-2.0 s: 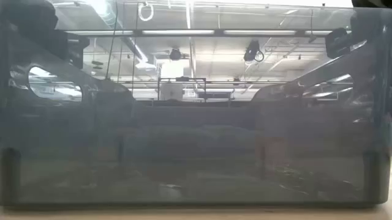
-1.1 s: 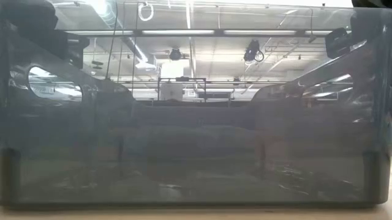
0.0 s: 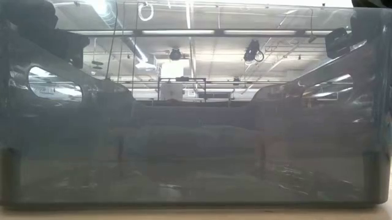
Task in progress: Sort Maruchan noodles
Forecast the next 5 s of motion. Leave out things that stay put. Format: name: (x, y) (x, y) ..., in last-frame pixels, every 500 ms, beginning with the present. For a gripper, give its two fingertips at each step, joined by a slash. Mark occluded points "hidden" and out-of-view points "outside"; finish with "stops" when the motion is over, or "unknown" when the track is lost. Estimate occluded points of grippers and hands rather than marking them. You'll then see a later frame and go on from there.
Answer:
orange noodle packet: hidden hidden hidden hidden hidden hidden hidden hidden (314, 96) (281, 90) hidden
robot's left gripper: (88, 43)/(85, 41) (88, 40)/(85, 38) (88, 40)/(85, 38) (88, 40)/(85, 38) (89, 40)/(86, 38) (88, 22)/(85, 18) (88, 22)/(85, 18) (88, 22)/(85, 18) (91, 24)/(88, 19) (94, 13)/(91, 9) (97, 19)/(96, 15)
robot's right gripper: outside outside outside (295, 22)/(295, 24) (298, 61)/(300, 62) (361, 112)/(377, 102) (382, 147)/outside outside (309, 78)/(309, 78) (281, 78)/(281, 78) (277, 99)/(277, 99)

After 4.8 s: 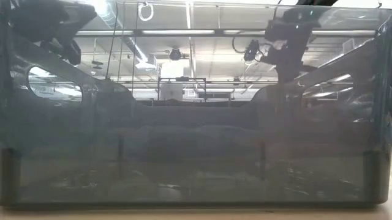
robot's left gripper: (96, 16)/(94, 12) (98, 20)/(97, 16) (99, 21)/(97, 17) (99, 21)/(97, 17) (96, 13)/(94, 9) (96, 13)/(95, 10) (96, 12)/(94, 9) (96, 12)/(94, 8) (95, 10)/(93, 6) outside outside
robot's right gripper: (280, 93)/(280, 93) (273, 106)/(274, 106) (271, 106)/(273, 107) (261, 82)/(265, 83) (248, 71)/(257, 77) (244, 134)/(259, 143) (240, 134)/(251, 145) (236, 126)/(236, 127) (270, 54)/(271, 54) (302, 72)/(302, 72) (288, 100)/(288, 100)

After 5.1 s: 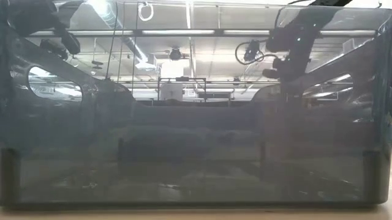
robot's left gripper: outside (90, 0)/outside (96, 14)/(94, 10) (101, 45)/(101, 42) (107, 88)/(109, 86) (120, 120)/(126, 120) (115, 136)/(121, 139) (127, 138)/(128, 139) (146, 107)/(146, 107) (124, 123)/(132, 126) (118, 136)/(128, 140)
robot's right gripper: (285, 104)/(286, 104) (276, 100)/(280, 101) (260, 62)/(263, 64) (210, 28)/(213, 32) (196, 10)/(199, 14) (205, 10)/(207, 14) (208, 10)/(211, 14) (212, 4)/(214, 8) (216, 9)/(217, 12) (220, 12)/(223, 16) (220, 12)/(223, 16)

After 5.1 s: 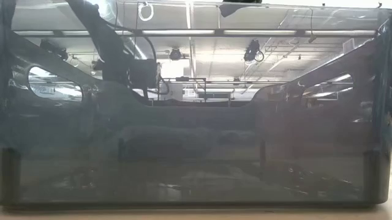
red and cream noodle packet: hidden hidden (195, 91) (200, 89) (206, 88) (206, 89) (208, 90) (241, 84) (290, 75) (304, 86) hidden
robot's left gripper: (117, 141)/(127, 145) (136, 132)/(136, 132) (173, 91)/(173, 90) (191, 81)/(192, 80) (191, 77)/(191, 76) (190, 73)/(191, 71) (186, 56)/(188, 46) (163, 9)/outside outside outside outside
robot's right gripper: (220, 12)/(223, 16) (220, 11)/(220, 14) (213, 24)/(211, 25) (210, 70)/(203, 66) (211, 71)/(206, 68) (210, 70)/(209, 70) (209, 72)/(209, 72) (243, 57)/(243, 57) (292, 50)/(292, 50) (305, 63)/(305, 63) (299, 88)/(300, 88)

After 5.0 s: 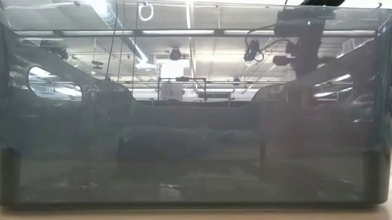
robot's right gripper: (299, 88)/(300, 88) (292, 102)/(293, 102) (284, 93)/(289, 94) (248, 43)/(253, 45) (245, 16)/(249, 19) (244, 3)/(249, 10) (244, 4)/(250, 12) (245, 6)/(250, 14) (245, 6)/(250, 14) (247, 11)/(252, 19) (244, 4)/(248, 12)

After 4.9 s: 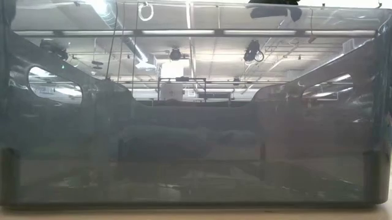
brownish noodle packet: hidden (34, 48) (71, 57) (150, 41) (188, 35) (185, 33) (199, 40) hidden hidden hidden hidden
robot's left gripper: outside outside (61, 23)/(61, 23) (151, 16)/(151, 16) (175, 2)/(175, 2) outside outside outside outside outside (140, 17)/(144, 9)
robot's right gripper: (246, 9)/(251, 17) outside outside outside/(168, 3) (170, 6)/(178, 22) (172, 6)/(174, 11) (186, 16)/(188, 19) (288, 40)/(291, 40) (299, 79)/(302, 79) (302, 97)/(308, 97) (280, 72)/(290, 74)

